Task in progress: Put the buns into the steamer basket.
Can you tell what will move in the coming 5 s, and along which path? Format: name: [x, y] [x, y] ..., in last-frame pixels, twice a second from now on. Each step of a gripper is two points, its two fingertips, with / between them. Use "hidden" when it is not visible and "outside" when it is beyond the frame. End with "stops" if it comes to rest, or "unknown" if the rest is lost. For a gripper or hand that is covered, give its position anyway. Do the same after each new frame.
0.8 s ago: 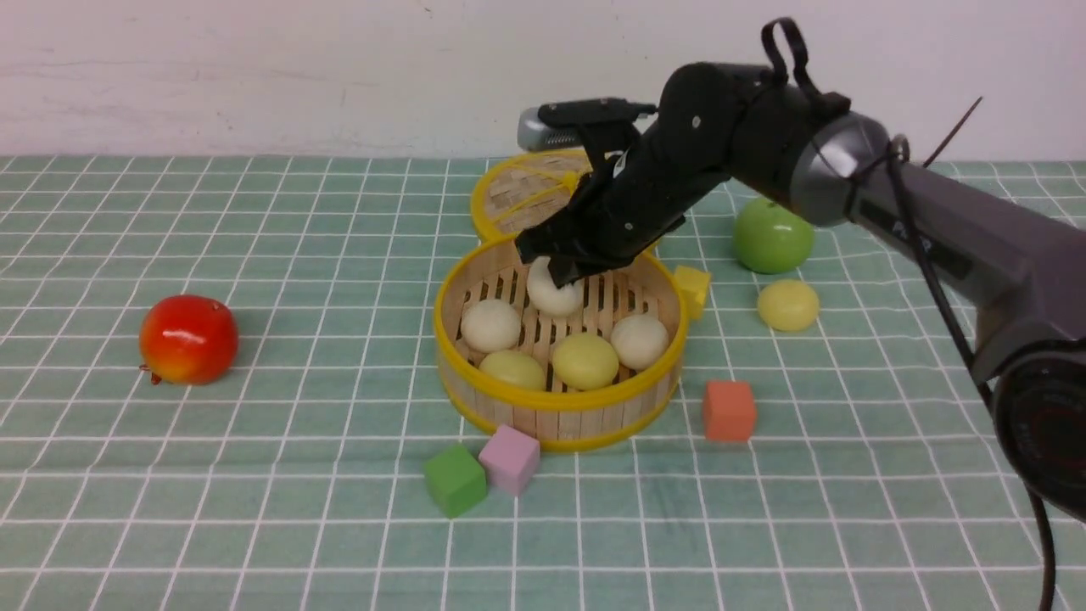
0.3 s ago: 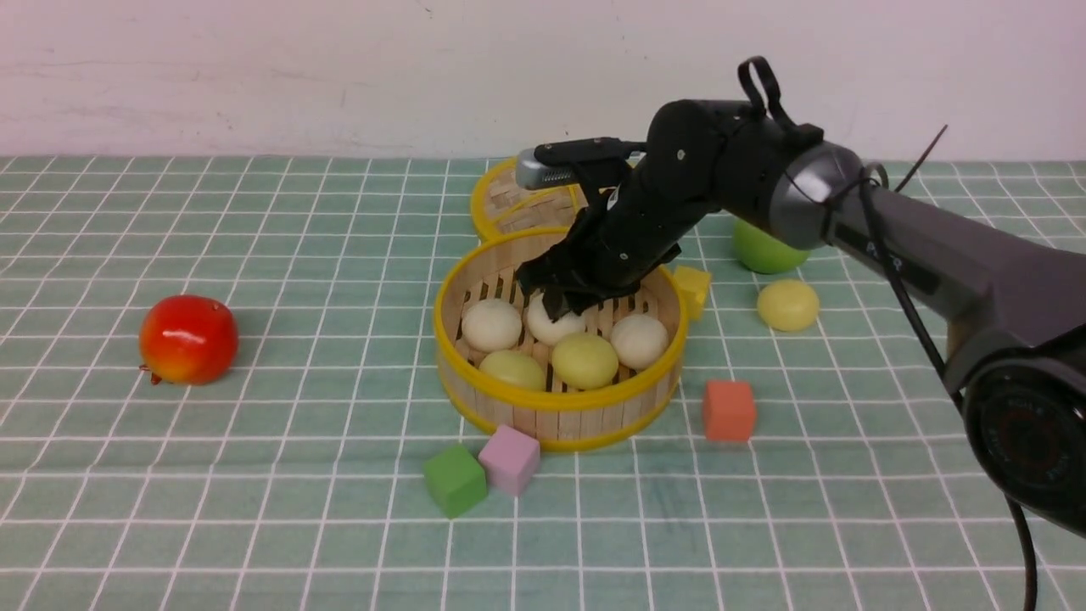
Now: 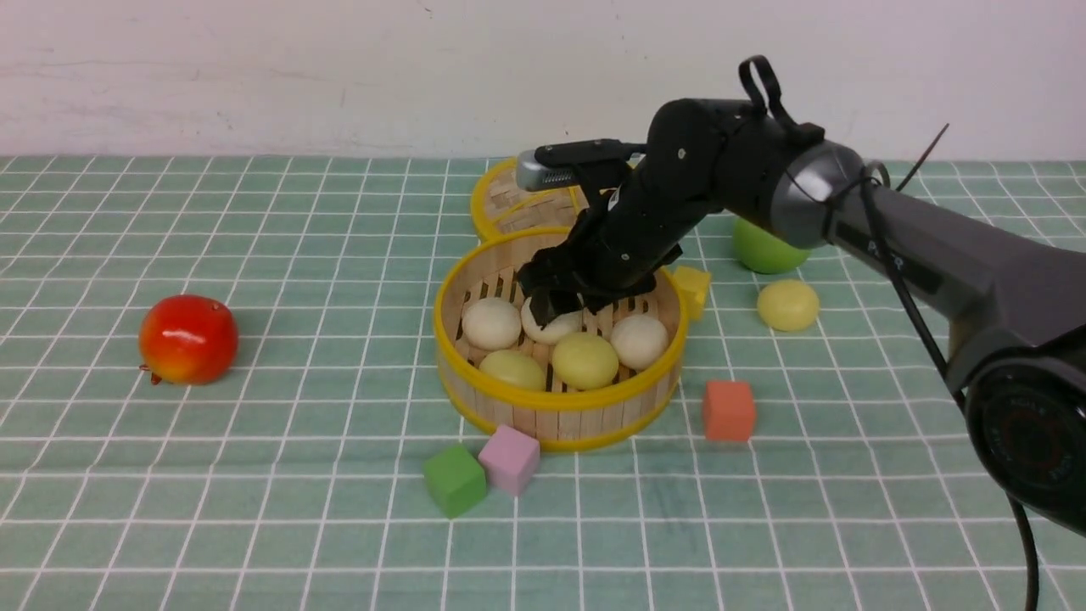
yellow bun: [787, 305] [787, 305] [787, 305] [787, 305] [787, 305] [787, 308] [696, 266] [622, 270] [613, 292] stops
robot's right gripper: [532, 314]/[580, 303] [610, 261]/[663, 239] [752, 262]/[808, 249] [787, 254]/[827, 250] [771, 288]/[806, 285] [781, 302]/[790, 301] [741, 250]/[743, 251] [610, 274]/[612, 274] [604, 253]/[648, 251] [890, 7]/[899, 6] outside

